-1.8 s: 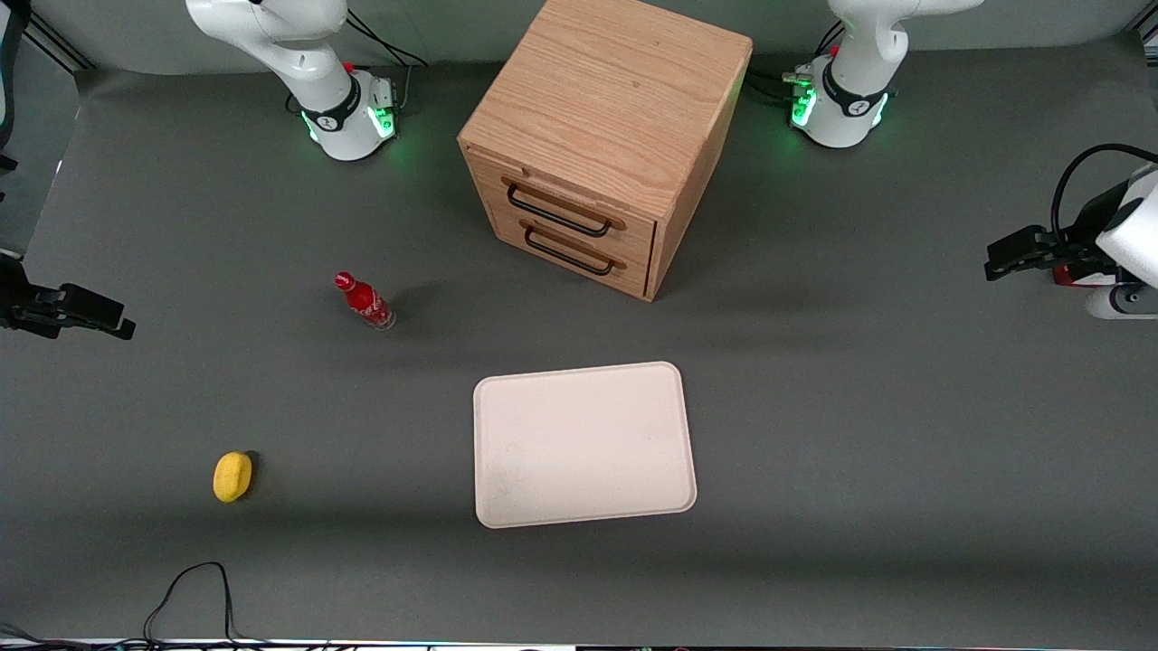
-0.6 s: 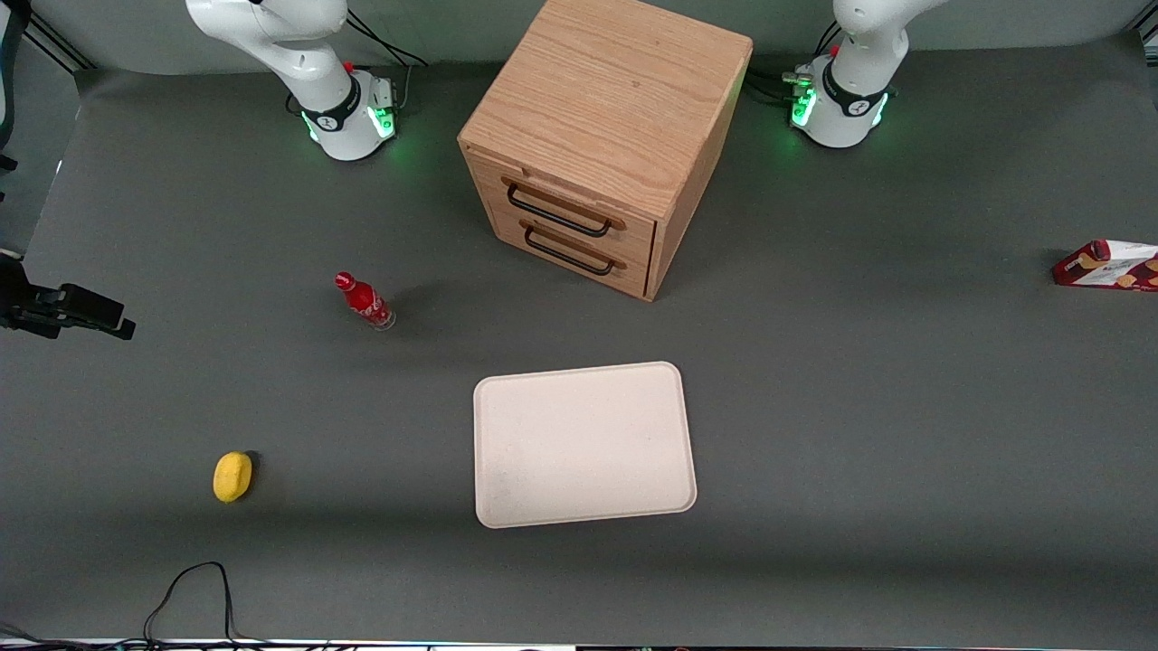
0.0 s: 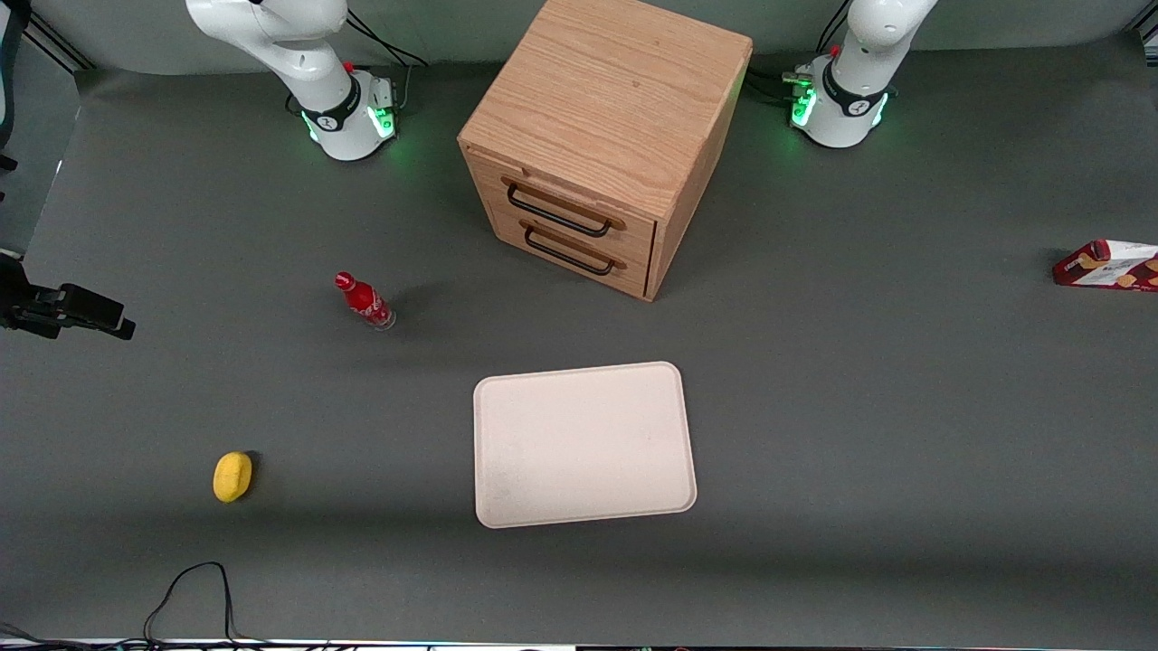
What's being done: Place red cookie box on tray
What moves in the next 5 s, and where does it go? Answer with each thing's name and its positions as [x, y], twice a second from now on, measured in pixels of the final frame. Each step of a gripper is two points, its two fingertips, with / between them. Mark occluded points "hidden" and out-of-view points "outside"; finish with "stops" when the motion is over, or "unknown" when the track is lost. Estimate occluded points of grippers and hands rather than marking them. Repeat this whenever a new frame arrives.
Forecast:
gripper: outside outside outside outside outside outside/[1142, 239] [1147, 275]/[1140, 256] [1148, 268]/[1148, 266] outside outside outside

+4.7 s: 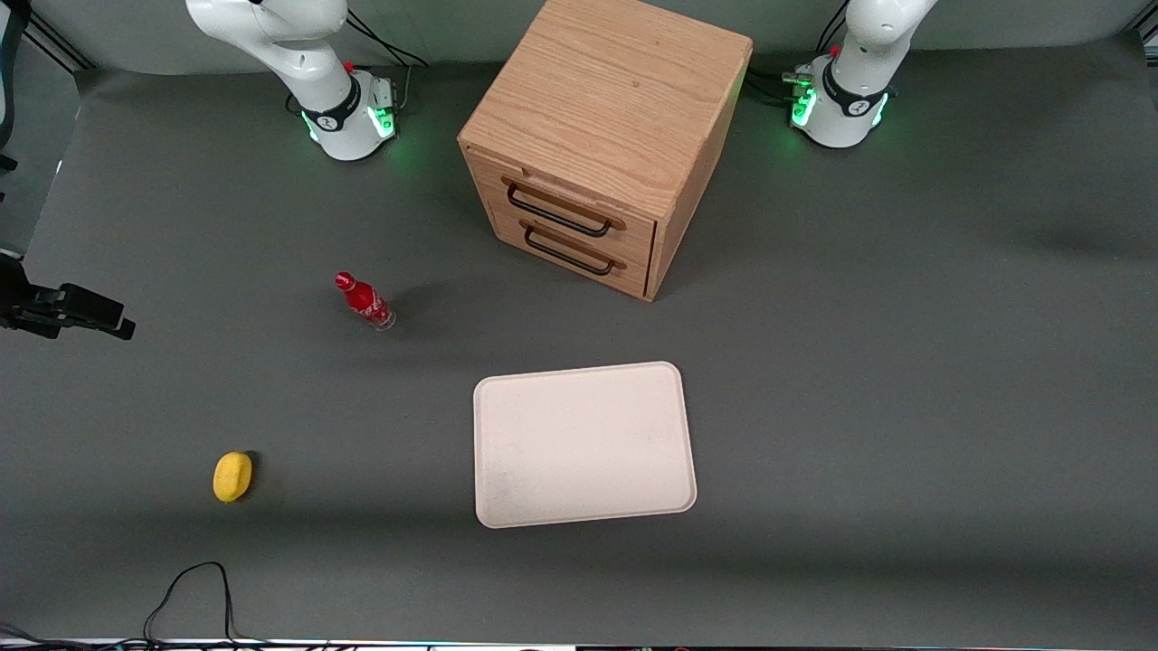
red cookie box: hidden hidden hidden [701, 353] [667, 377] [664, 402] [665, 416] stops
gripper: outside outside [886, 323]/[888, 322] [687, 350]/[690, 349] [661, 366]/[663, 366] [663, 405]/[665, 404] [659, 415]/[661, 415] [657, 421]/[672, 420] [655, 394]/[712, 387] [672, 269]/[745, 261] [829, 250]/[910, 236]

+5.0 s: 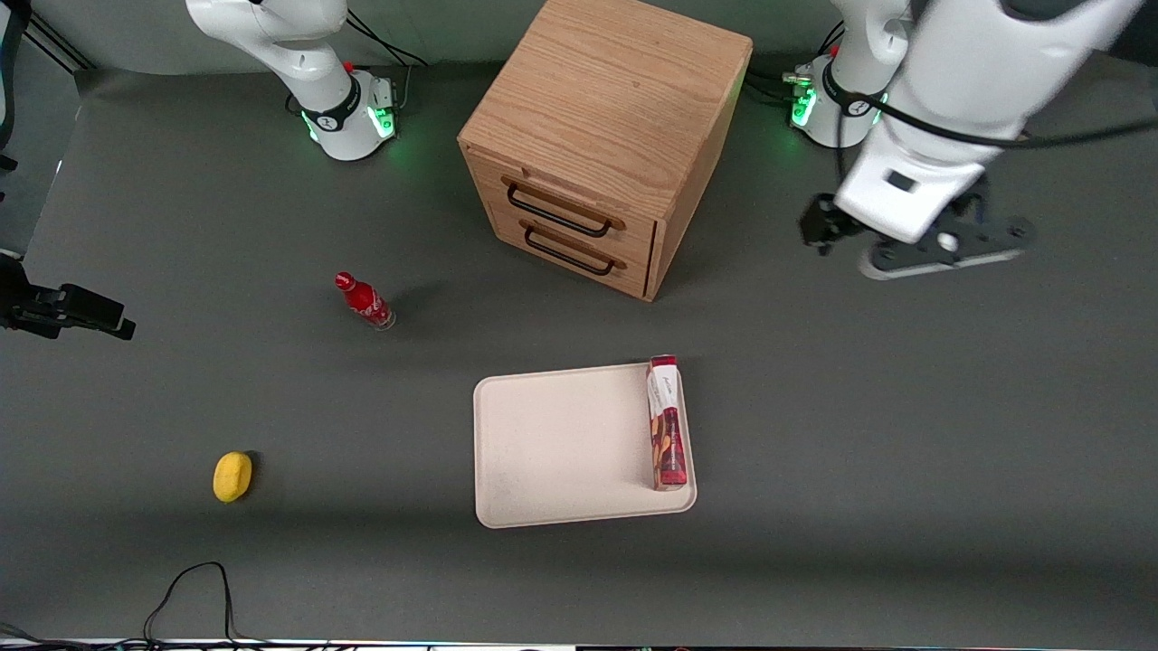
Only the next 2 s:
gripper: [821, 247]/[902, 233] [902, 275]/[977, 262] [976, 285]/[1050, 275] [960, 288]/[1032, 280] [967, 278]/[1038, 270]

